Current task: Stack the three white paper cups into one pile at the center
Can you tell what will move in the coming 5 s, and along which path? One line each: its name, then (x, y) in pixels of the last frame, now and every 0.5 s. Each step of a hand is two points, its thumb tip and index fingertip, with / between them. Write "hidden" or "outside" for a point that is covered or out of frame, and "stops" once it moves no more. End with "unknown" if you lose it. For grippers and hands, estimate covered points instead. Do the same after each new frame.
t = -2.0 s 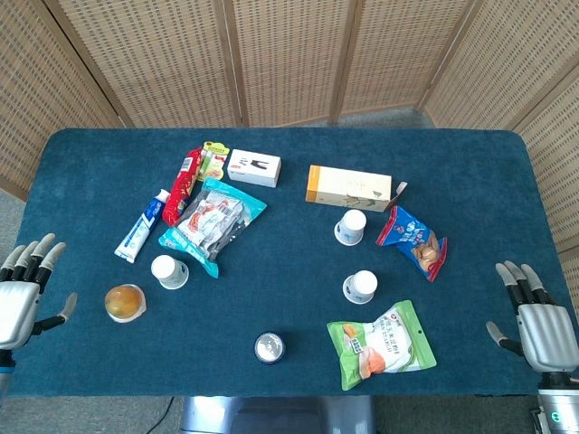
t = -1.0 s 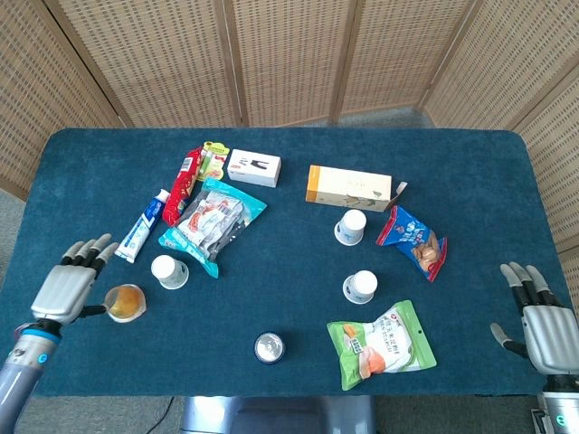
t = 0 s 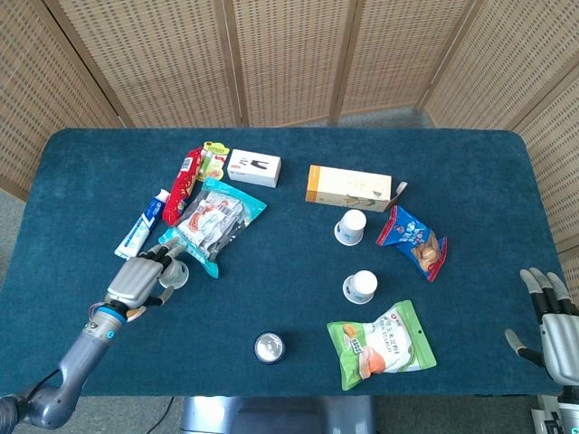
white paper cup: (169, 271) (171, 275) (180, 272) (223, 265) (263, 268) (287, 270) (292, 270) stops
left robot hand: (172, 288)/(184, 247) (174, 287)/(185, 260) (182, 282)/(194, 256) (223, 276)/(237, 249) (261, 277)/(279, 252) (284, 281)/(306, 253) (284, 280)/(310, 244) (225, 274)/(248, 230) (149, 277)/(162, 226) (109, 286)/(112, 231) (96, 286)/(98, 231)
right robot hand: (508, 332)/(523, 272) (508, 331)/(523, 271) (507, 330)/(522, 270) (504, 333)/(518, 273) (514, 339)/(531, 278) (520, 341)/(539, 280) (517, 339)/(535, 278) (481, 324)/(485, 265) (437, 312)/(430, 255) (395, 307)/(383, 252) (371, 313)/(355, 261)

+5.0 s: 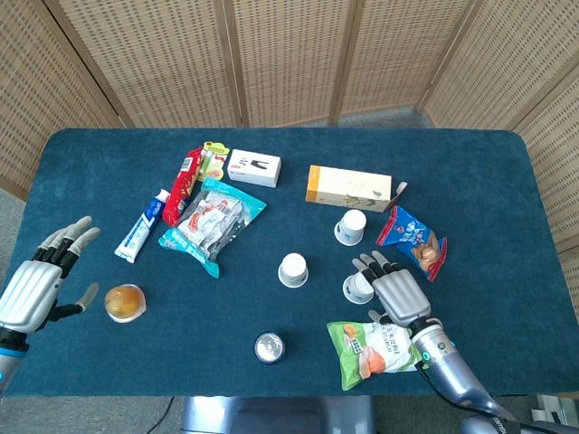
white paper cup: (360, 287) (360, 287) (362, 291) (346, 288) (324, 279) (302, 273) (291, 267) (289, 264) (290, 264) (293, 269) (293, 269)
left robot hand: (96, 286)/(98, 231) (85, 287)/(83, 232) (87, 287)/(85, 231) (91, 285)/(90, 231) (91, 288)/(91, 232) (90, 288)/(90, 234) (87, 288)/(87, 234) (86, 287)/(85, 233) (86, 286)/(85, 232) (89, 288)/(89, 234) (90, 291)/(91, 237)
right robot hand: (371, 313)/(355, 261) (366, 306)/(346, 259) (365, 305)/(355, 274) (351, 302)/(340, 270) (329, 293)/(317, 260) (308, 288)/(294, 255) (297, 279)/(280, 249) (293, 277)/(276, 246) (294, 276)/(275, 244) (304, 274)/(282, 235) (318, 261)/(299, 217)

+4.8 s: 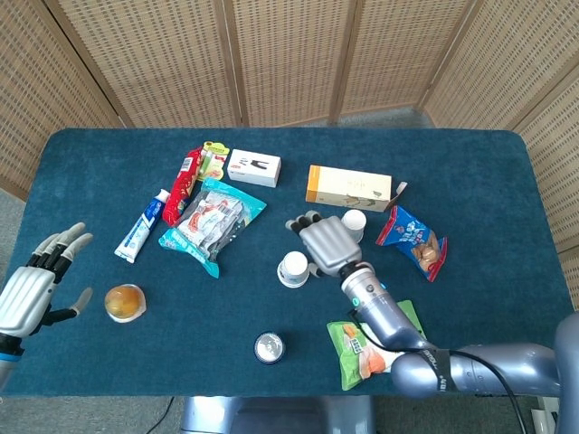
white paper cup: (350, 228) (350, 228) (350, 228) (350, 228) (350, 228) (351, 230) (353, 236) (352, 242) (345, 245) (329, 254) (310, 259)
left robot hand: (90, 290)/(91, 236) (89, 292)/(90, 238) (85, 294)/(85, 239) (84, 294)/(83, 239) (86, 293)/(86, 239) (82, 294)/(81, 239) (81, 293)/(80, 239) (83, 292)/(82, 238) (88, 290)/(88, 237) (93, 288)/(94, 235) (99, 288)/(100, 235)
right robot hand: (310, 267)/(289, 225) (331, 251)/(314, 205) (341, 244)/(327, 197) (347, 245)/(330, 198) (354, 246)/(337, 200) (353, 250)/(339, 213) (353, 251)/(342, 222) (351, 253)/(342, 228) (344, 256)/(334, 231) (329, 266)/(318, 239) (309, 273)/(296, 244)

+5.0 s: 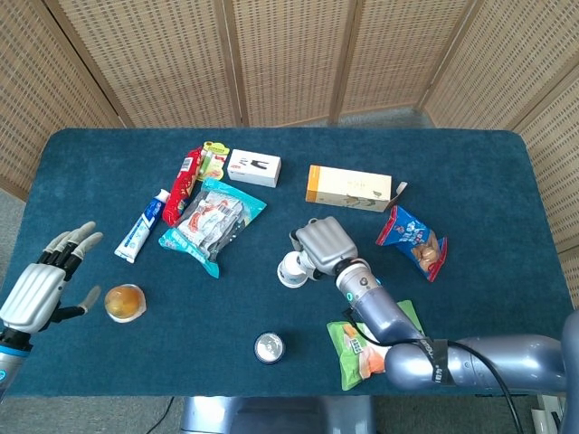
white paper cup: (310, 259) (298, 259) (294, 261) (293, 262) (295, 264) stops
right robot hand: (309, 273)/(296, 244) (297, 272)/(281, 243) (294, 273)/(276, 243) (293, 274)/(275, 244) (294, 274)/(276, 244) (295, 276)/(275, 242) (294, 276)/(272, 239) (294, 276)/(269, 235) (297, 276)/(273, 229) (299, 273)/(277, 224) (299, 272)/(277, 223)

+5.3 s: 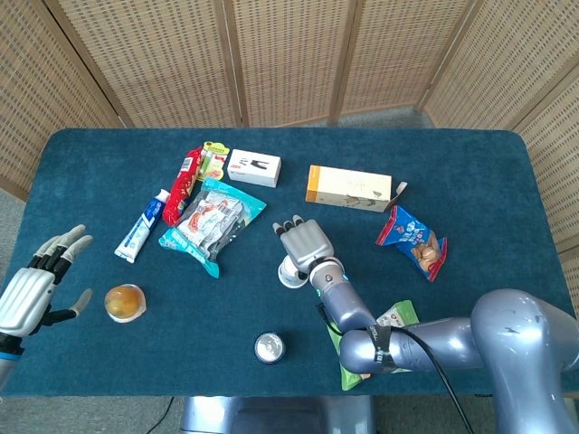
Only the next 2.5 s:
left robot hand: (90, 291)/(91, 238) (90, 291)/(91, 238) (89, 289)/(89, 236) (76, 292)/(73, 238) (72, 302)/(70, 248) (76, 304)/(73, 250)
right robot hand: (298, 274)/(276, 226) (327, 248)/(312, 194) (378, 229)/(375, 169) (442, 244)/(452, 186) (482, 278)/(503, 221) (482, 284)/(503, 229)

